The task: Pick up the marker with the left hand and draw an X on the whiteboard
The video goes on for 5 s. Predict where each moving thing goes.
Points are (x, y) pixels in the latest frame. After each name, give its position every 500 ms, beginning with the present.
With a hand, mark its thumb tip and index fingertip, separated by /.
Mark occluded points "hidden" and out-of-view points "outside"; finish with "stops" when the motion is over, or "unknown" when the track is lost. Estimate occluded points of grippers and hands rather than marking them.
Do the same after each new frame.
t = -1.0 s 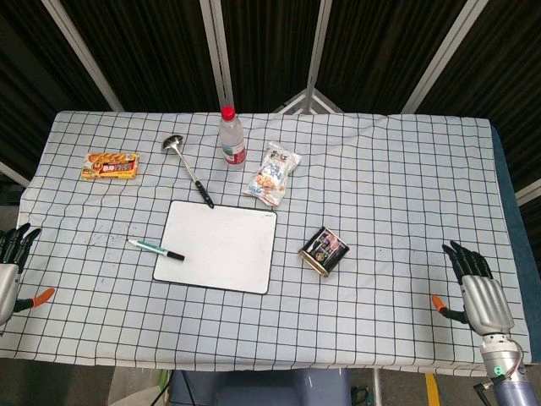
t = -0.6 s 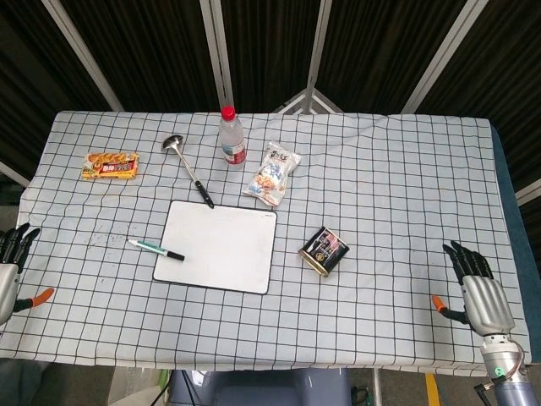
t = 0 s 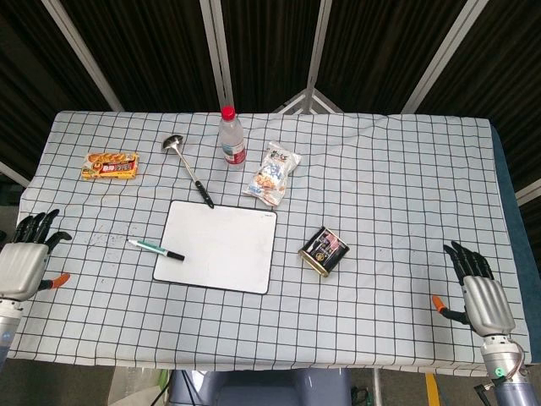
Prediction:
green and white marker with black cap: (156, 250) (156, 250) (156, 250) (158, 250) (172, 239) (221, 239) (240, 246) (242, 248) (230, 239) (219, 226) (236, 233)
left robot hand: (68, 275)/(70, 238) (120, 257)/(126, 235) (154, 253)/(159, 239) (156, 255)/(161, 245) (173, 244)/(174, 235) (221, 244)/(220, 235) (240, 251)/(238, 242) (242, 253)/(240, 244) (230, 243)/(229, 235) (219, 231)/(217, 222) (236, 238)/(234, 229)

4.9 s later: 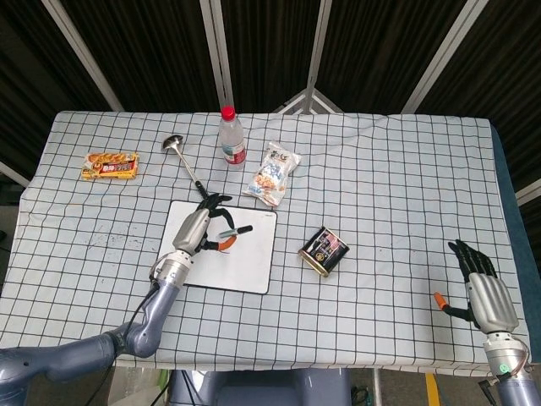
green and white marker with black cap: (235, 232) (240, 236) (230, 244) (205, 248) (221, 237) (233, 238) (240, 241) (241, 239) (231, 226) (179, 231) (148, 240)
left robot hand: (235, 237)/(232, 228) (240, 242)/(238, 233) (230, 248)/(227, 239) (205, 252)/(203, 244) (221, 241)/(218, 233) (234, 242)/(232, 234) (241, 245)/(238, 236) (242, 244)/(240, 236) (232, 231)/(229, 222) (175, 234)/(176, 225) (145, 244)/(146, 235)

